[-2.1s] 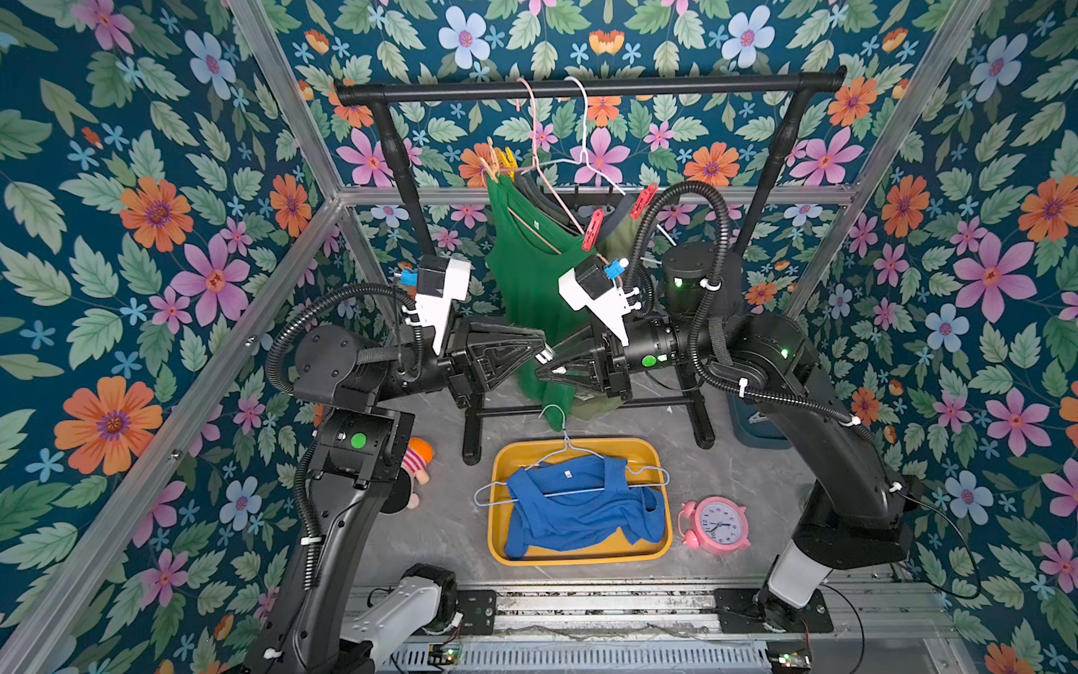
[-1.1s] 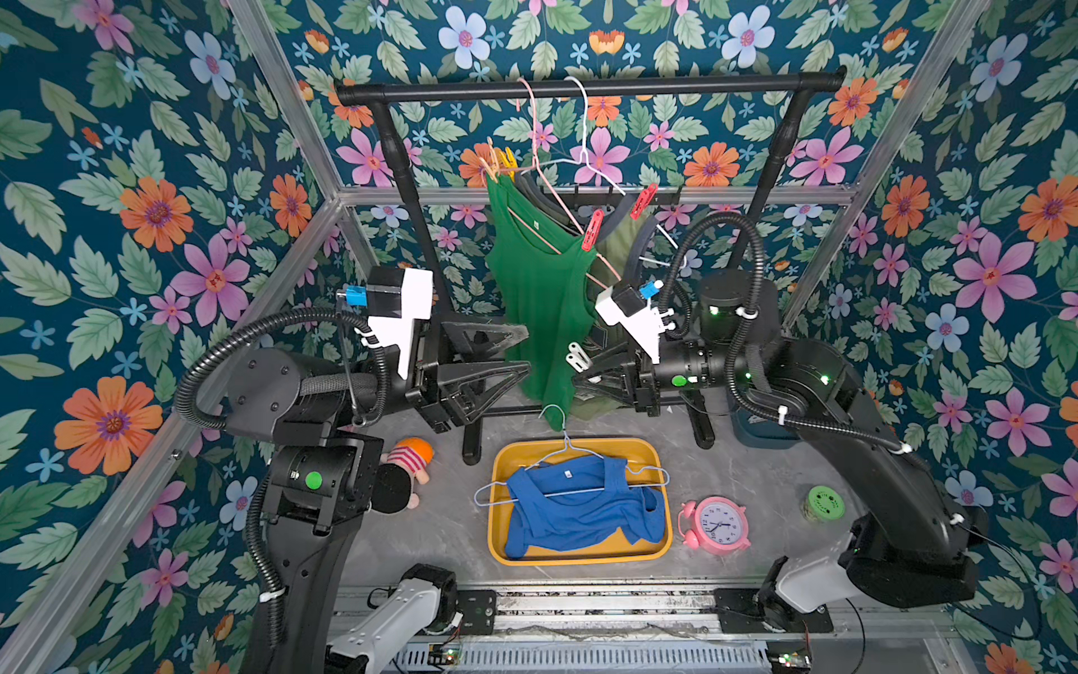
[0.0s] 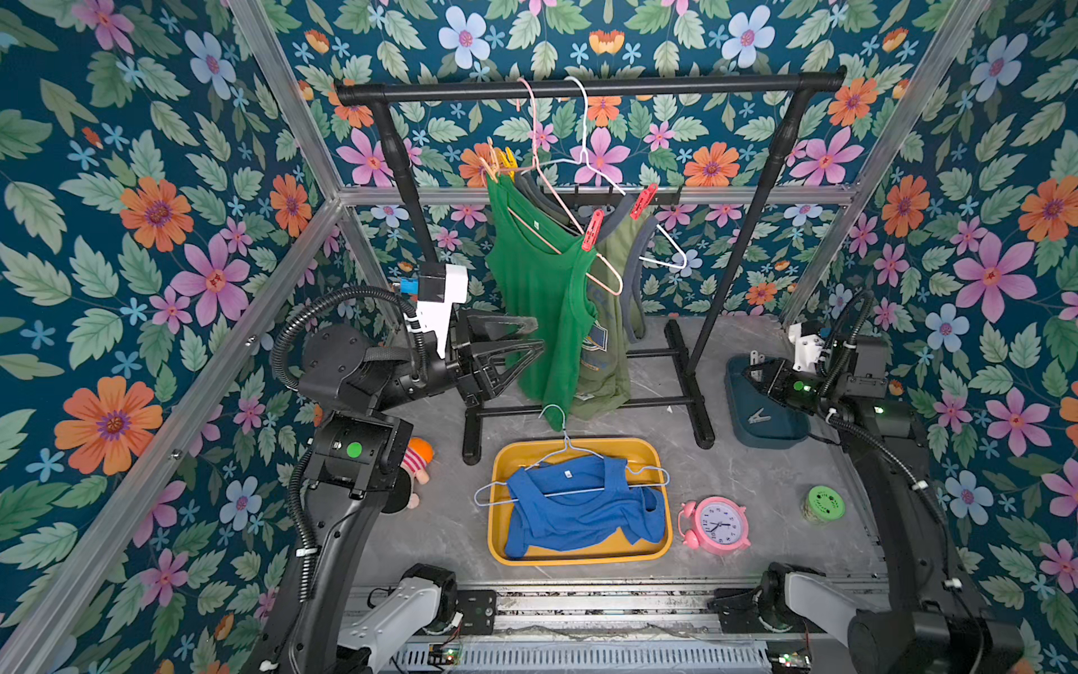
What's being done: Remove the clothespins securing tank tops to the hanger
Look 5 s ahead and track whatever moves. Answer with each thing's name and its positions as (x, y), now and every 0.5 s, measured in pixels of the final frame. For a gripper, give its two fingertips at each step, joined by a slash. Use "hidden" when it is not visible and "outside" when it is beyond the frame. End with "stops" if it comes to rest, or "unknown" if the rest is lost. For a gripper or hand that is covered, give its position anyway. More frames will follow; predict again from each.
white clothespin: (755, 361) (764, 368) (756, 388) (750, 399) (750, 399) hidden hidden hidden (750, 399) (750, 399) hidden
robot's left gripper: (534, 324)/(541, 348) (535, 338)/(541, 360) (535, 352)/(542, 376) (535, 354)/(543, 377) (532, 336)/(543, 355) (526, 335)/(539, 352) stops
robot's right gripper: (742, 370)/(746, 373) (756, 369)/(759, 374) (750, 391)/(754, 395) (748, 398)/(758, 408) (750, 381)/(763, 390) (628, 419)/(638, 418) (587, 434)/(595, 434) (585, 445)/(593, 444) (577, 446)/(584, 445) stops

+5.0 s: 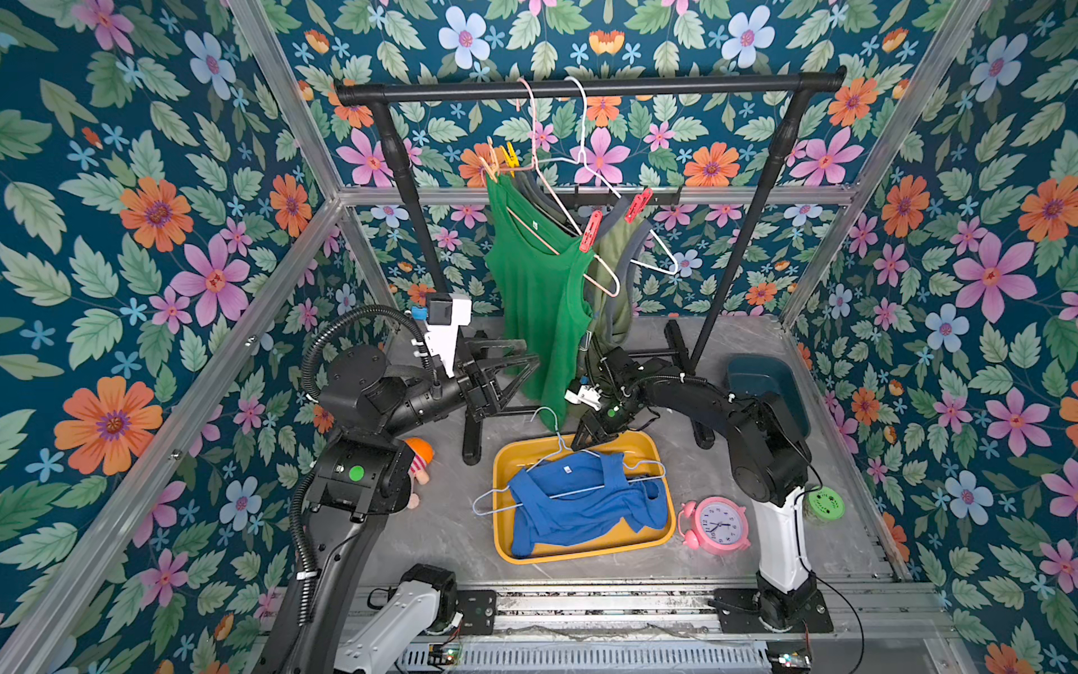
light blue wire hanger: (566, 470) (564, 477) (564, 473) (559, 477) (558, 479) (557, 480) (554, 482) (556, 473) (565, 457) (570, 432) (554, 400)
blue tank top: (581, 502) (581, 504) (581, 502) (581, 504) (581, 504) (581, 504) (581, 505) (580, 503) (577, 495) (573, 484) (568, 470)
robot's left gripper: (524, 344)/(537, 360) (525, 343)/(538, 359) (525, 343)/(537, 359) (525, 345)/(537, 361) (524, 346)/(536, 363) (524, 346)/(536, 363) (524, 345)/(536, 362) (522, 346)/(535, 362) (498, 337)/(524, 351) (474, 354)/(512, 360) (465, 381)/(503, 380)
robot's right gripper: (573, 448)/(580, 446) (574, 452)/(580, 451) (583, 456)/(586, 455) (574, 452)/(578, 451) (573, 456)/(579, 453) (567, 456)/(574, 453) (568, 468)/(571, 466) (575, 463)/(575, 462) (583, 441)/(584, 440) (594, 426)/(594, 425) (580, 397)/(580, 396)

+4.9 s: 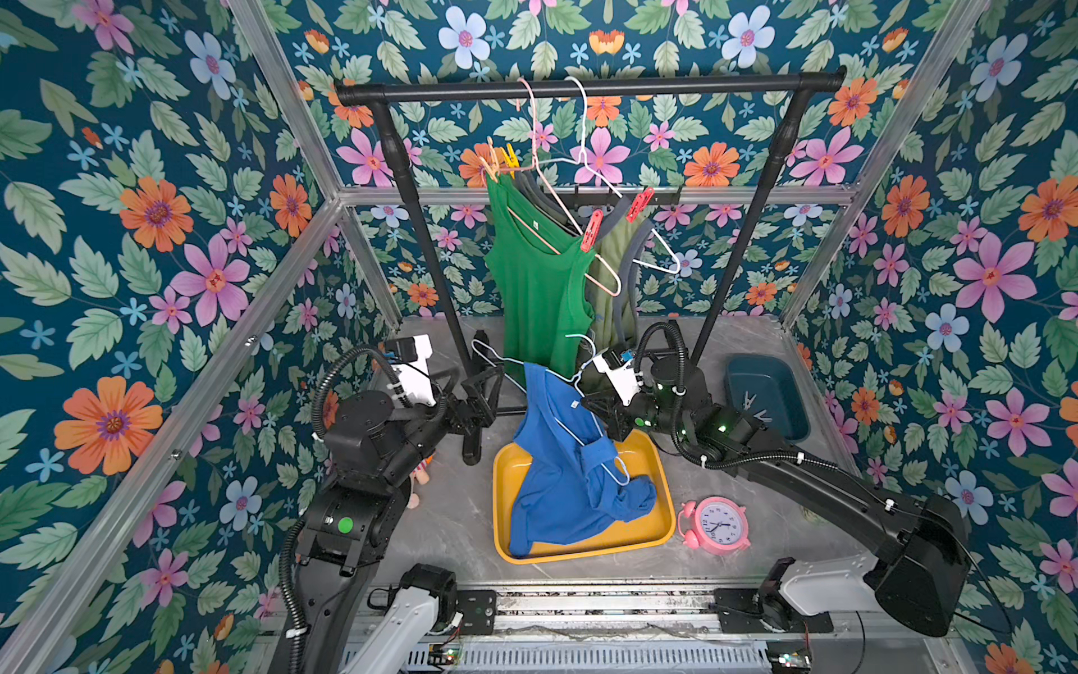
light blue wire hanger: (558, 403) (541, 391) (529, 376) (510, 357) (507, 356) (504, 352) (502, 350) (526, 374) (564, 406) (572, 413) (578, 421)
blue tank top: (569, 472) (562, 463) (554, 454) (544, 441) (542, 440) (541, 438) (542, 440) (551, 452) (559, 463) stops
robot's left gripper: (460, 366)/(501, 367) (479, 395)/(510, 393) (486, 396)/(516, 397) (515, 405)/(545, 406) (532, 414)/(570, 414) (552, 430)/(592, 435) (543, 438)/(585, 444) (515, 410)/(564, 410) (509, 406)/(561, 403) (521, 416)/(576, 423) (537, 407)/(593, 419)
robot's right gripper: (582, 402)/(582, 402) (577, 395)/(577, 395) (559, 385)/(559, 384) (542, 366)/(542, 365) (540, 366)/(540, 365) (539, 364)/(540, 363) (540, 361)/(540, 360) (555, 374)/(555, 373) (585, 402)/(586, 401) (600, 405)/(600, 405) (601, 415)/(601, 415)

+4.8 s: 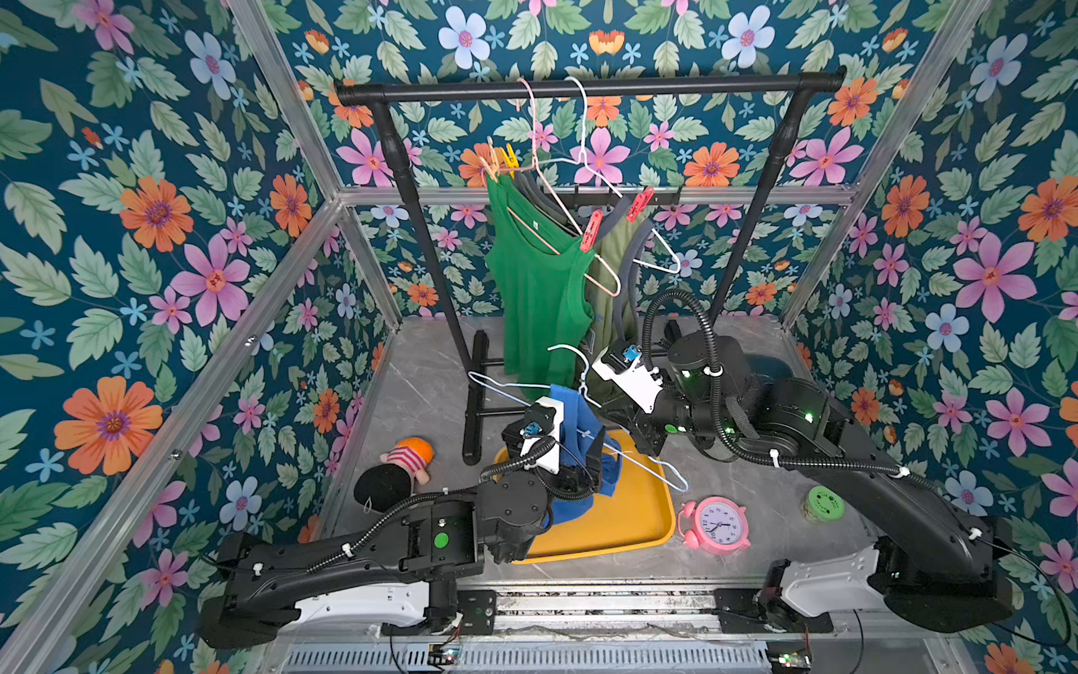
light blue wire hanger: (576, 418) (579, 426) (596, 437) (613, 447) (630, 456) (649, 464) (670, 457) (691, 441) (718, 408) (751, 349) (736, 272)
blue tank top: (561, 467) (564, 468) (562, 473) (561, 478) (559, 482) stops
robot's left gripper: (548, 411)/(602, 427) (530, 406)/(587, 414) (524, 406)/(576, 412) (516, 407)/(546, 408) (519, 415)/(565, 418) (521, 423)/(567, 428) (515, 434)/(562, 438) (507, 441)/(554, 443) (502, 407)/(554, 410) (513, 400)/(565, 408) (524, 407)/(575, 417)
robot's right gripper: (600, 411)/(600, 411) (604, 421)/(604, 420) (612, 426)/(612, 425) (626, 430)/(626, 429) (646, 448)/(646, 448) (656, 451)/(656, 451) (659, 464)/(659, 464) (681, 456)/(681, 456) (734, 401)/(735, 401) (770, 356)/(771, 356) (749, 268)/(750, 267)

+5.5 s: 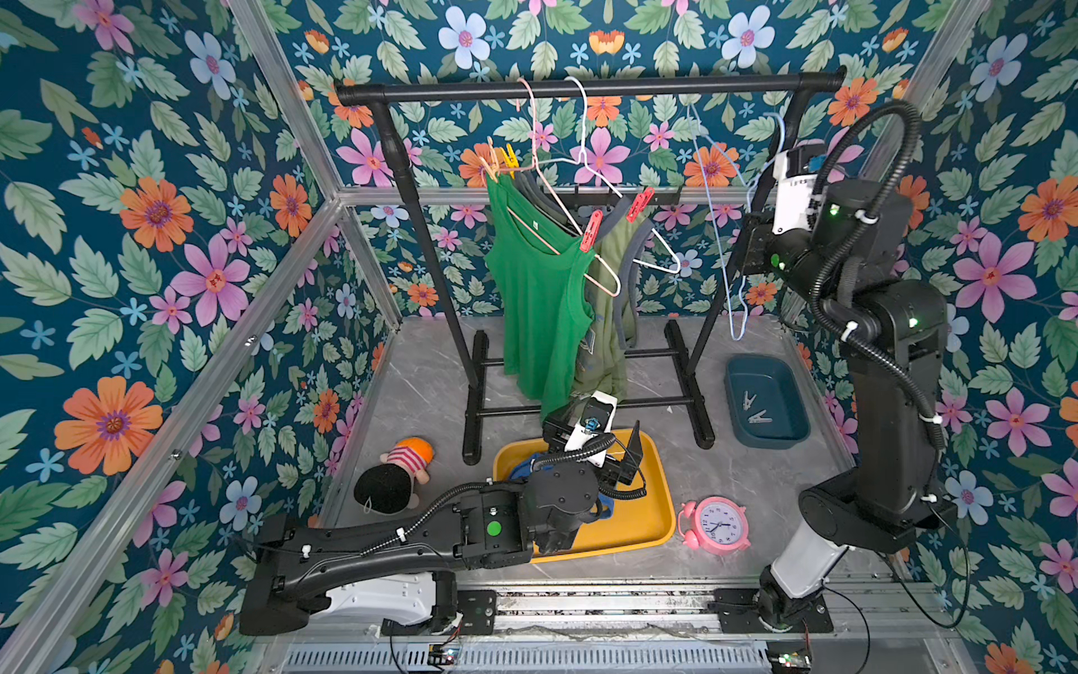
light blue wire hanger: (734, 206) (734, 171) (737, 163) (741, 159) (744, 155) (743, 155) (738, 155) (738, 155) (732, 166) (733, 177) (739, 178)
robot's left gripper: (581, 400)/(636, 421) (594, 386)/(650, 407) (601, 382)/(657, 404) (603, 378)/(660, 399) (599, 369)/(656, 388) (598, 364)/(653, 384) (600, 366)/(654, 387) (600, 369)/(654, 390) (599, 370)/(653, 391) (589, 365)/(645, 384) (536, 360)/(595, 374)
robot's right gripper: (746, 217)/(747, 217) (744, 183)/(745, 183) (738, 172)/(739, 172) (744, 167)/(744, 167) (747, 160)/(748, 160) (747, 160)/(748, 160) (743, 161)/(744, 161) (741, 163)/(744, 163) (734, 167)/(752, 164) (745, 172)/(772, 168) (682, 230)/(702, 219)

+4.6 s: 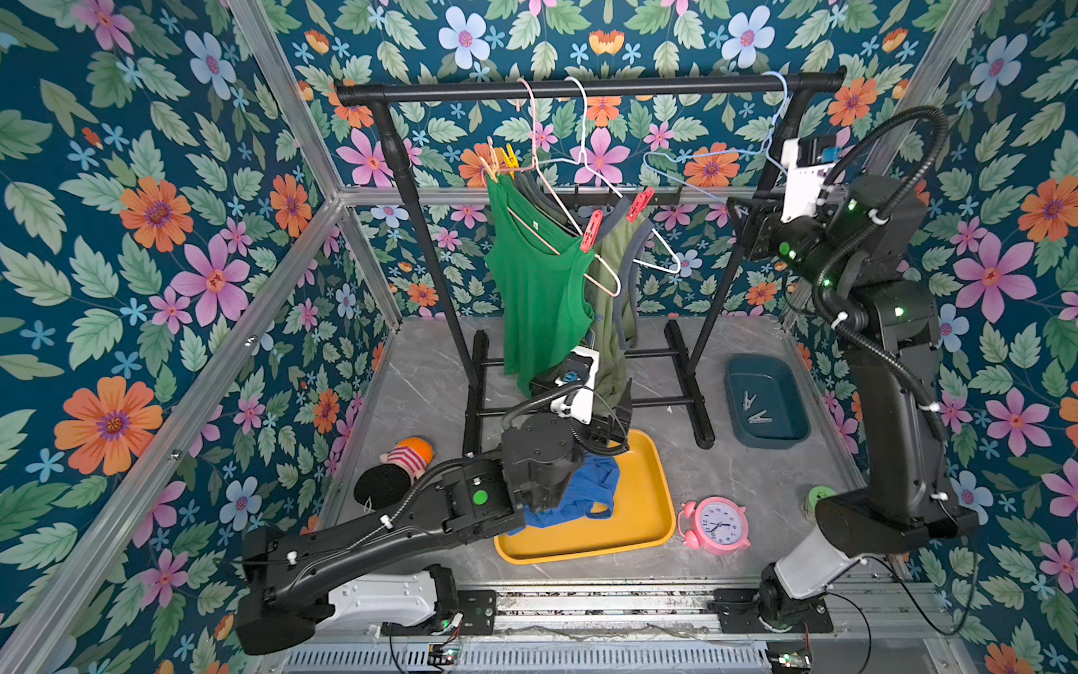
olive printed tank top: (586, 295) (586, 295) (586, 295) (585, 294) (586, 288) (595, 278) (624, 271) (663, 283) (698, 294) (735, 283) (709, 311)
white wire hanger: (593, 197) (593, 197) (593, 197) (593, 194) (597, 179) (612, 156) (655, 142) (712, 156) (785, 172) (893, 159) (856, 174)
yellow clothespin: (510, 158) (510, 158) (510, 158) (516, 154) (517, 141) (528, 120) (563, 93) (605, 91) (639, 75) (671, 11) (617, 37)
red clothespin: (640, 204) (640, 204) (640, 204) (639, 204) (644, 190) (665, 171) (718, 165) (788, 184) (889, 219) (1038, 260) (998, 261)
robot's left gripper: (573, 361)/(630, 379) (539, 359)/(598, 374) (547, 366)/(604, 385) (550, 371)/(607, 389) (545, 370)/(602, 388) (543, 372)/(600, 390) (543, 363)/(601, 382) (540, 362)/(598, 382) (546, 361)/(604, 382) (537, 364)/(595, 382) (474, 348)/(530, 362)
robot's right gripper: (731, 196)/(754, 192) (661, 230)/(681, 219) (636, 236)/(653, 225) (636, 229)/(640, 227) (636, 222)/(637, 221) (649, 199)/(650, 198) (703, 199)/(705, 198) (765, 210)/(767, 209) (865, 252)/(867, 251) (963, 281)/(965, 278) (924, 296)/(926, 293)

